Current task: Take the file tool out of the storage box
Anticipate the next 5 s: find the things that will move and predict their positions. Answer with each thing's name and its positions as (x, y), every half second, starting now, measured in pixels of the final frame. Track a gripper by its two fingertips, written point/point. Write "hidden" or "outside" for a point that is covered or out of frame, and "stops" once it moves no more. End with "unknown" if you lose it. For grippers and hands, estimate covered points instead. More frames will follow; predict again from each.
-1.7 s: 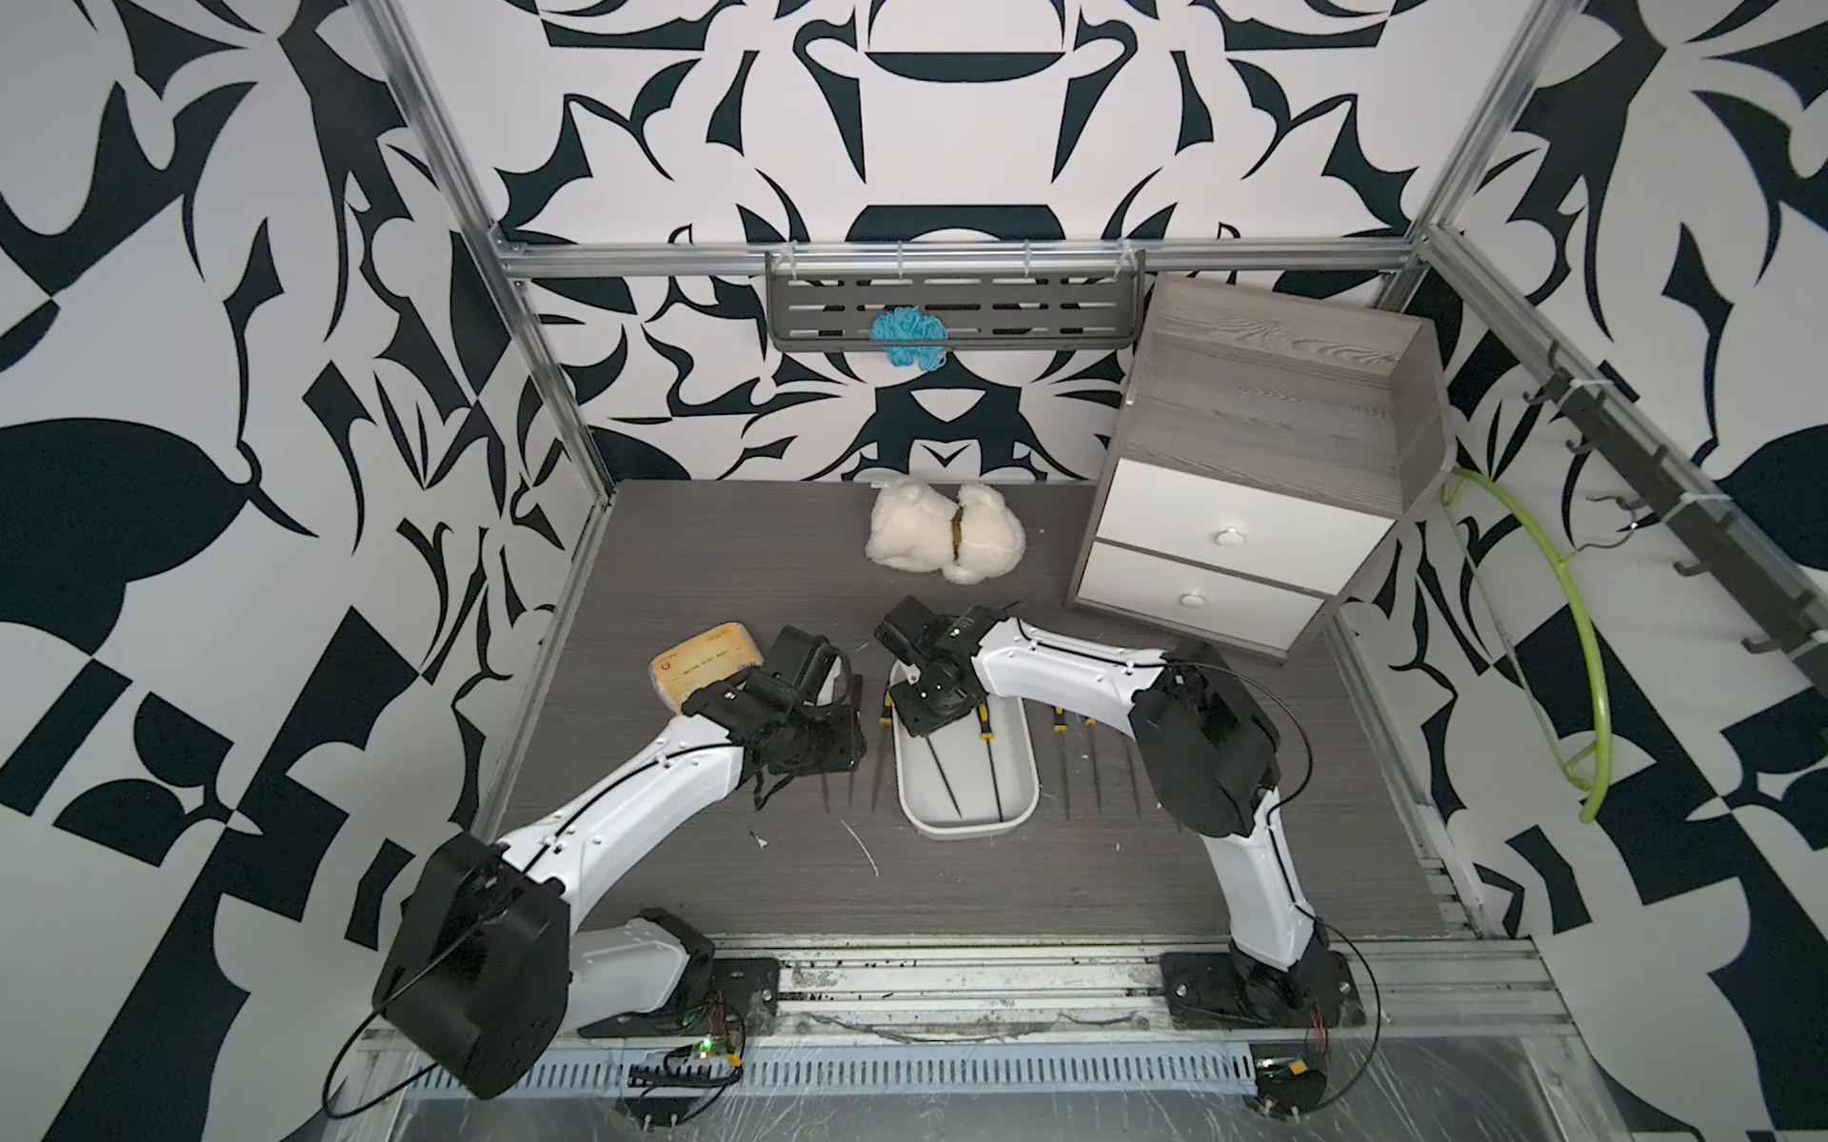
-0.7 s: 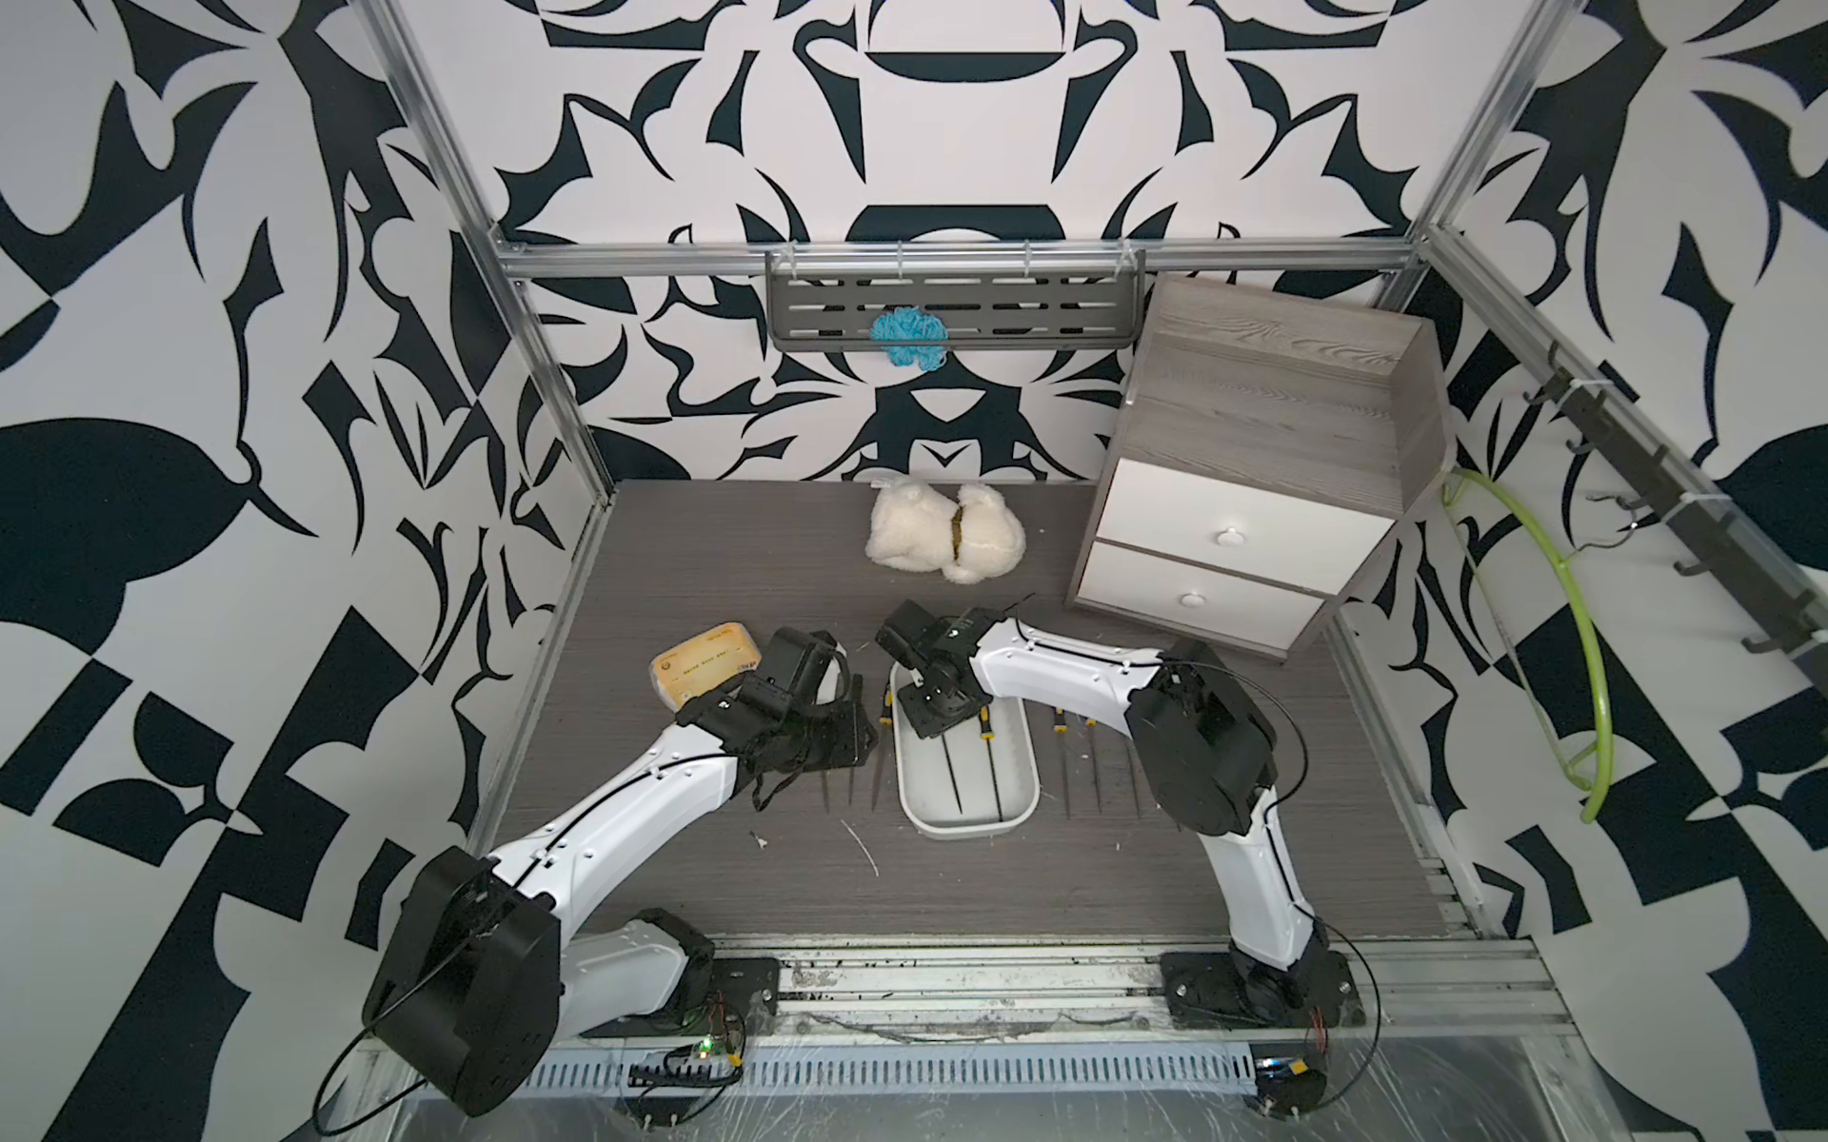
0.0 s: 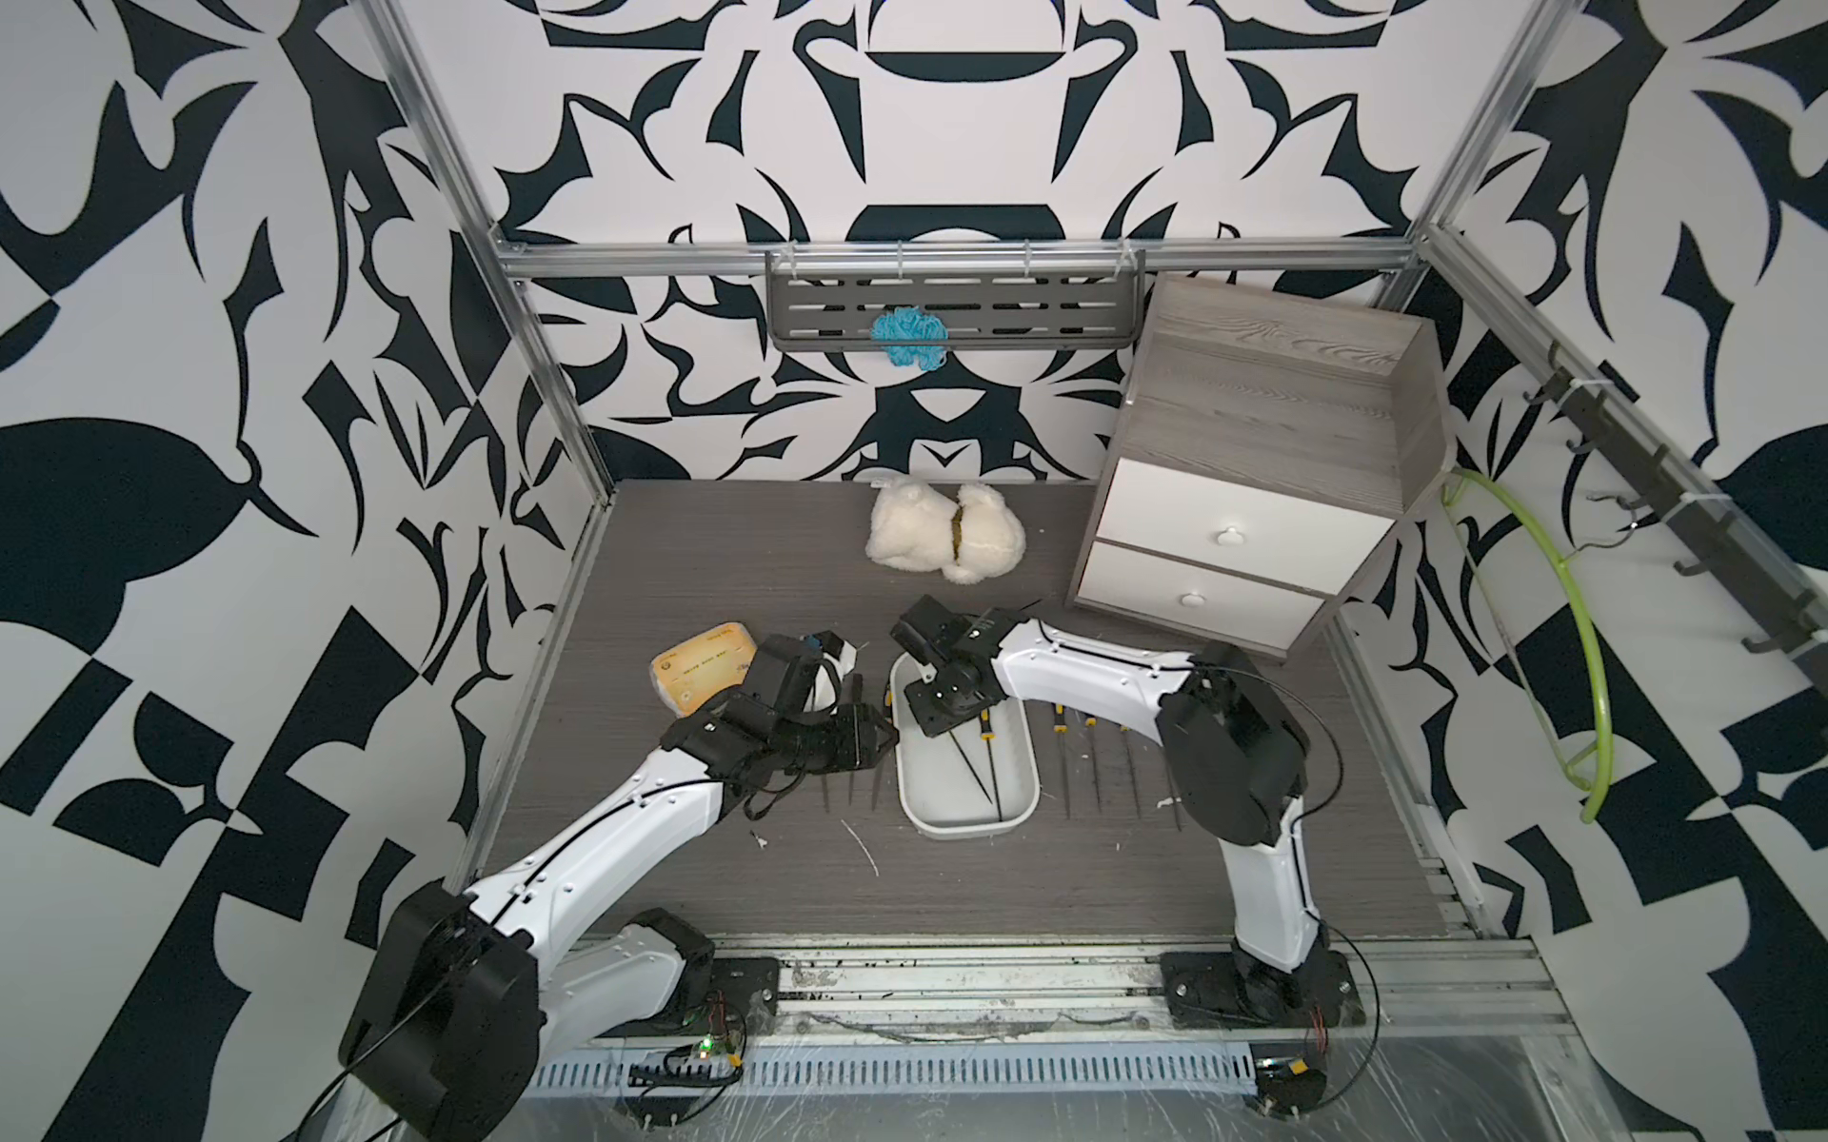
file with black and yellow handle: (957, 742) (939, 692) (927, 663) (923, 665) (920, 668) (871, 665) hidden hidden hidden hidden (794, 751)
left gripper: (900, 742)/(897, 728) (939, 744)/(936, 730) (963, 745)/(960, 733) (963, 745)/(960, 737) (948, 745)/(948, 739) (866, 762)/(862, 757) (805, 798)/(799, 793) (798, 798)/(788, 795) (800, 797)/(787, 794) (802, 795)/(786, 792) (838, 762)/(828, 749)
right gripper: (934, 719)/(948, 714) (925, 671)/(932, 662) (917, 643)/(920, 632) (911, 645)/(914, 634) (908, 648)/(911, 634) (933, 658)/(933, 644) (964, 663)/(964, 649) (967, 673)/(967, 658) (971, 692)/(980, 680) (972, 713)/(996, 706) (972, 723)/(996, 717)

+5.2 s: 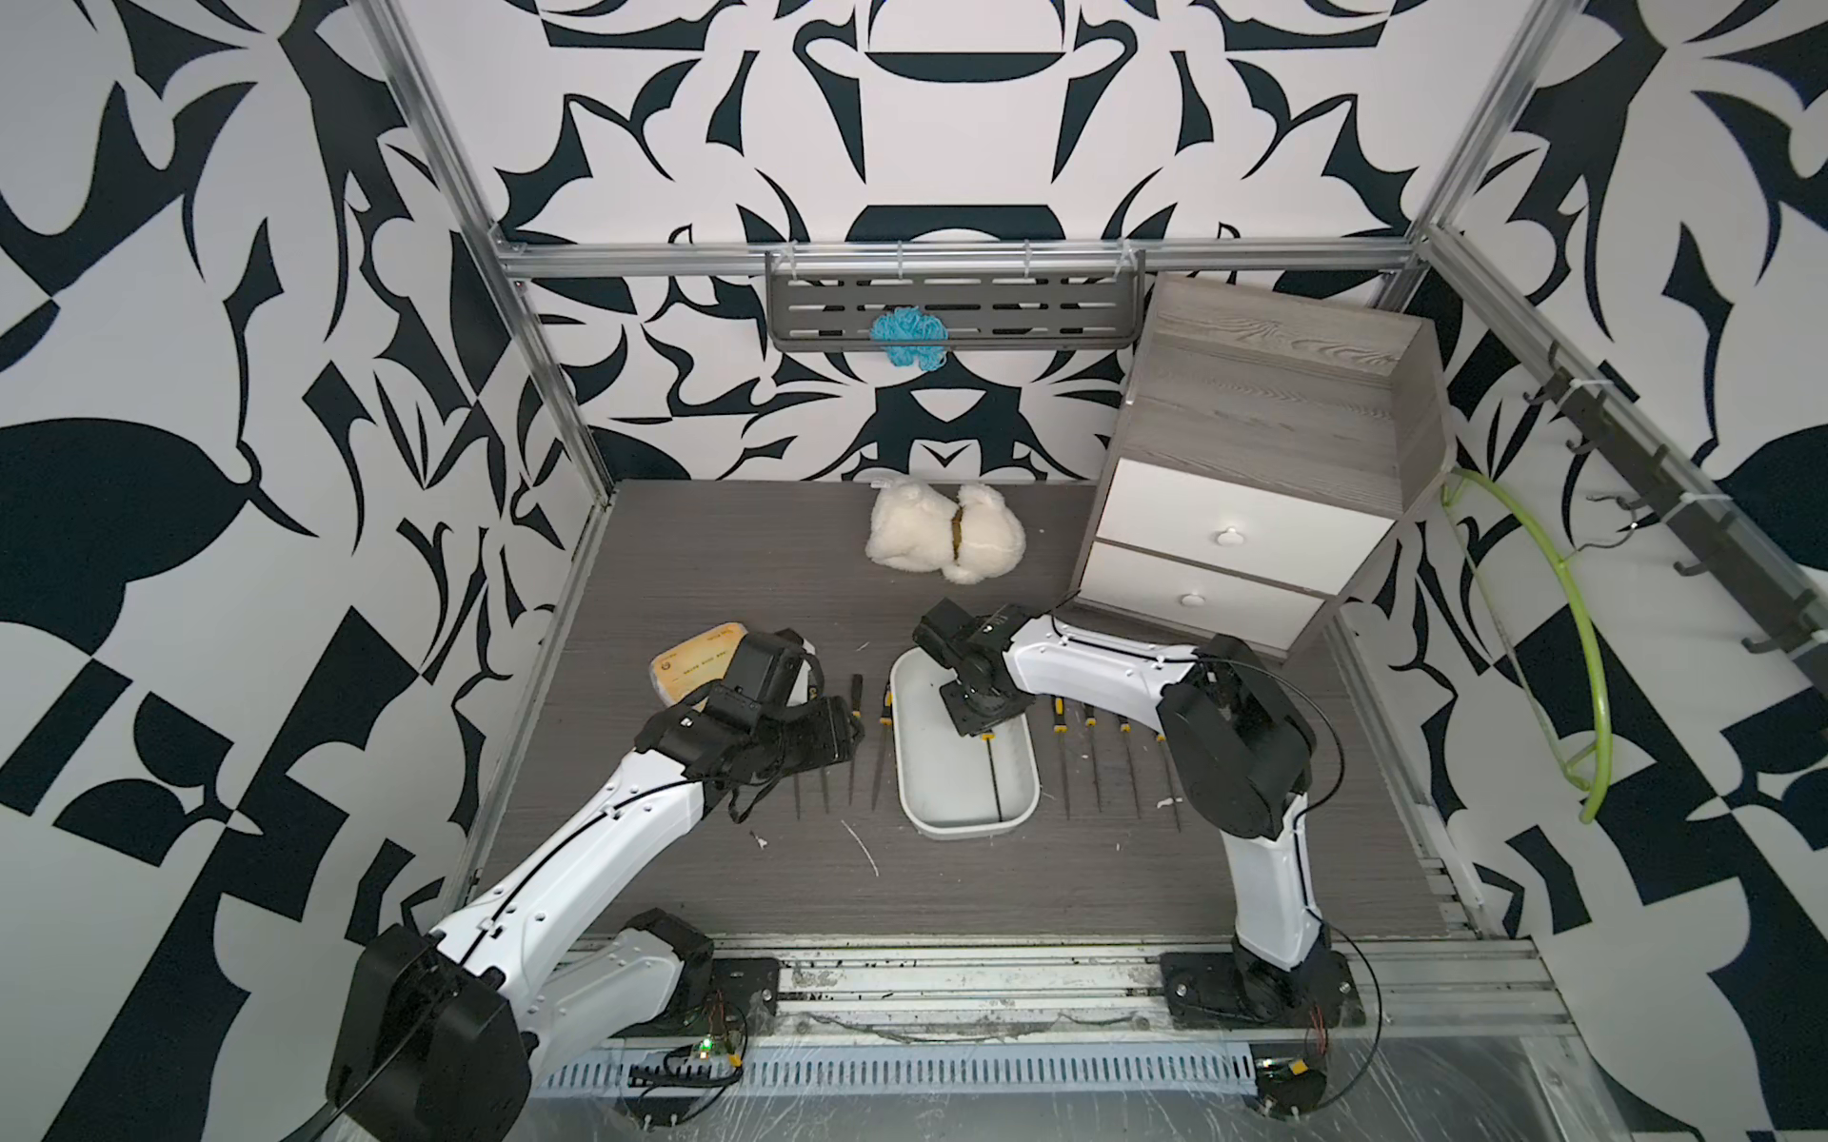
file with black and yellow handle: (991, 757) (987, 757) (981, 757) (965, 713) (965, 677) (957, 671) (947, 676) (945, 677) (834, 704) hidden hidden
left gripper: (860, 742)/(854, 722) (887, 738)/(883, 720) (907, 737)/(902, 722) (926, 732)/(922, 720) (965, 759)/(963, 748) (977, 762)/(974, 754) (972, 762)/(969, 754) (964, 760)/(963, 754) (858, 785)/(853, 779) (788, 818)/(780, 815) (765, 811)/(757, 809)
right gripper: (974, 728)/(997, 722) (965, 726)/(983, 720) (956, 721)/(971, 715) (948, 663)/(952, 653) (960, 637)/(960, 625) (954, 631)/(954, 620) (944, 639)/(944, 627) (940, 642)/(943, 626) (961, 640)/(961, 628) (979, 642)/(979, 630) (980, 645)/(980, 633)

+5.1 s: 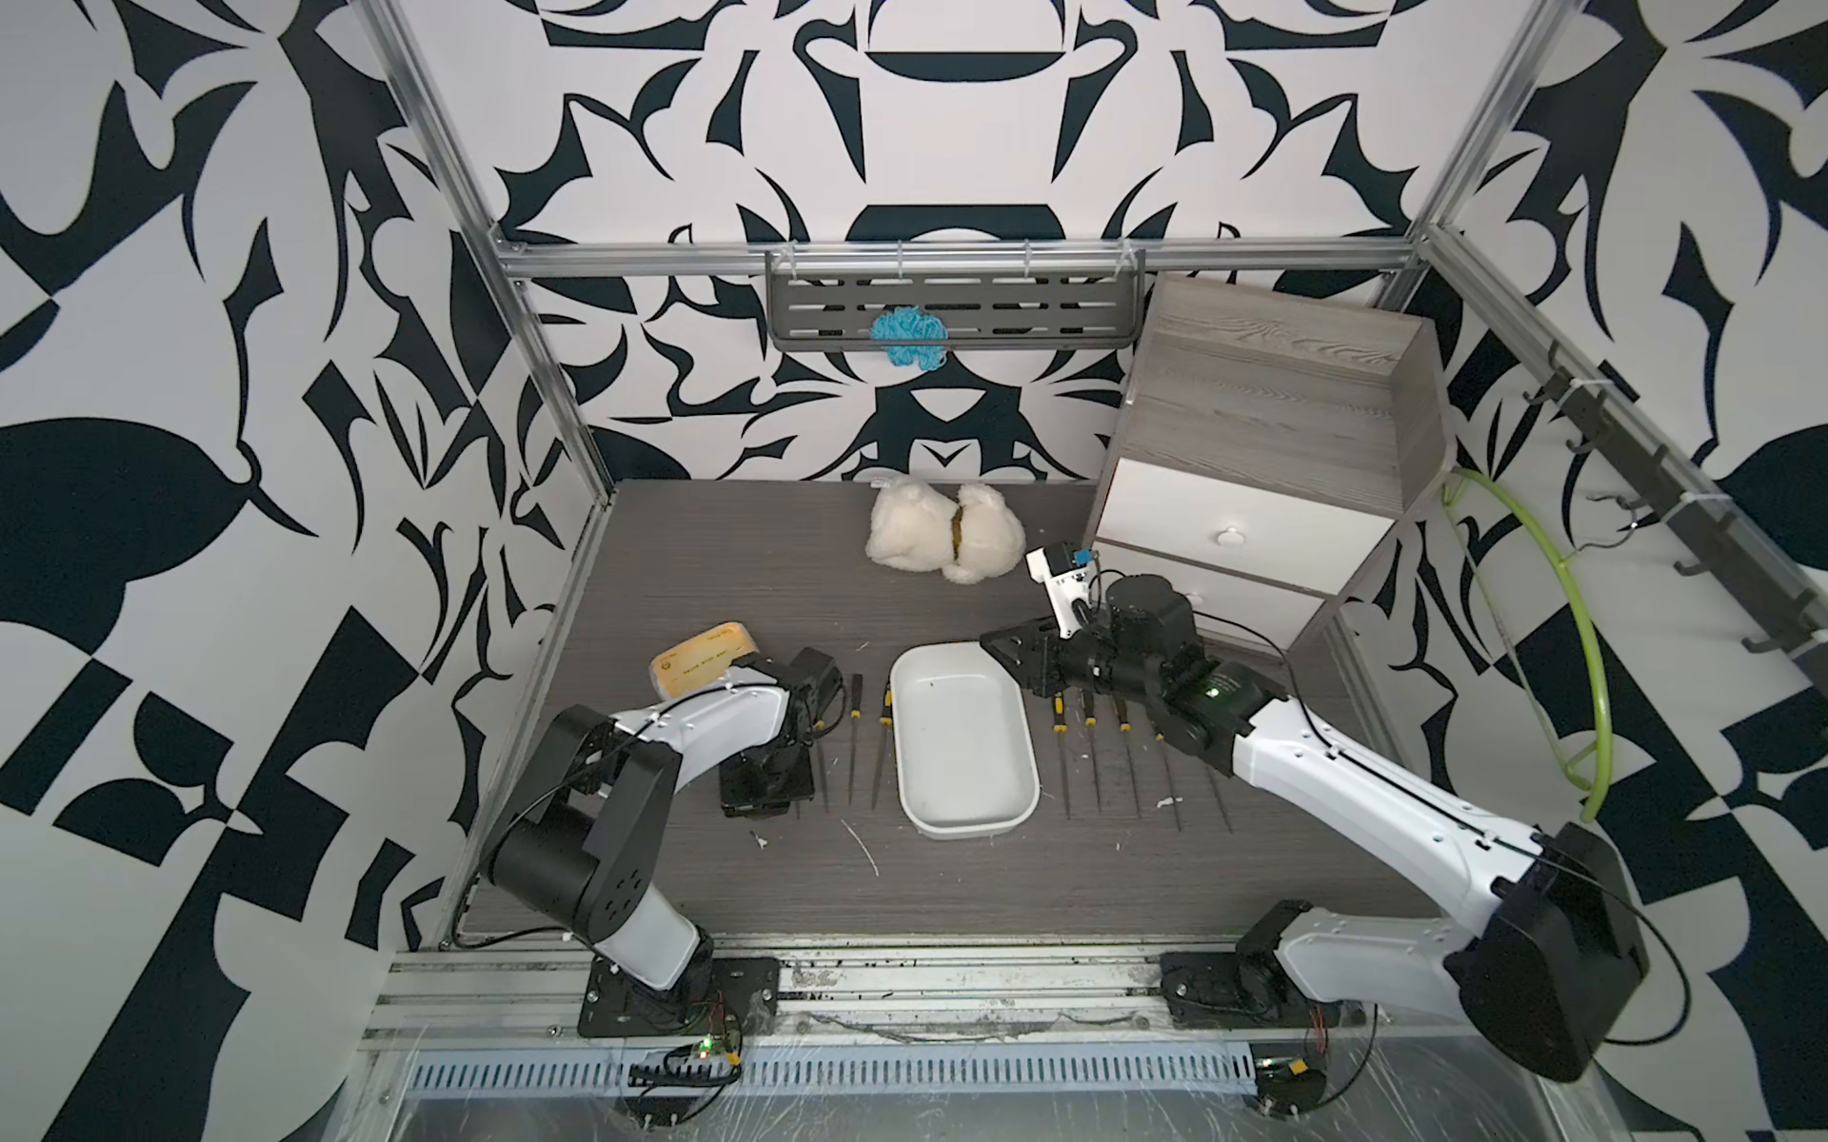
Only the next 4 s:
left gripper: (763, 808)/(754, 805) (763, 802)/(752, 799) (765, 795)/(749, 792) (801, 710)/(789, 699) (774, 696)/(755, 685) (763, 674)/(743, 662) stops
right gripper: (980, 645)/(980, 634) (980, 649)/(980, 638) (980, 651)/(980, 640) (978, 650)/(975, 635) (1084, 679)/(1084, 660) (1131, 682)/(1131, 664) (1154, 694)/(1157, 674) stops

